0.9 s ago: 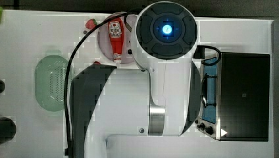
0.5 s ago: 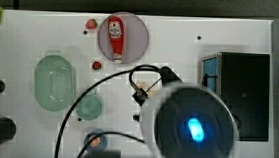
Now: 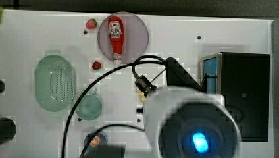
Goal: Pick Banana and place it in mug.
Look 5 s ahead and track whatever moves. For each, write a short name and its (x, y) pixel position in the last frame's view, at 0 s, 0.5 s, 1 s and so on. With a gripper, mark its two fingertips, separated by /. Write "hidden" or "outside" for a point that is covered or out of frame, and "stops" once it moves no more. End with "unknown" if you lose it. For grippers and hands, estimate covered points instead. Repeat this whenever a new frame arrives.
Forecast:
gripper: (169, 110)/(147, 86) (153, 104)/(135, 91) (155, 102)/(138, 93) (156, 97)/(140, 89) (151, 100)/(135, 93) (146, 94)/(137, 91) (148, 95)/(140, 92) (153, 95)/(144, 91) (147, 87)/(135, 82) (99, 100)/(89, 94) (76, 102)/(67, 97)

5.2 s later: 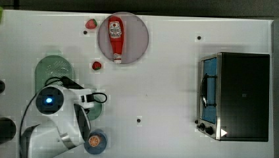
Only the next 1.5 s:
gripper: (81, 107)/(73, 101) (92, 112)/(77, 101) (92, 106)/(77, 91) (111, 91)/(90, 70)

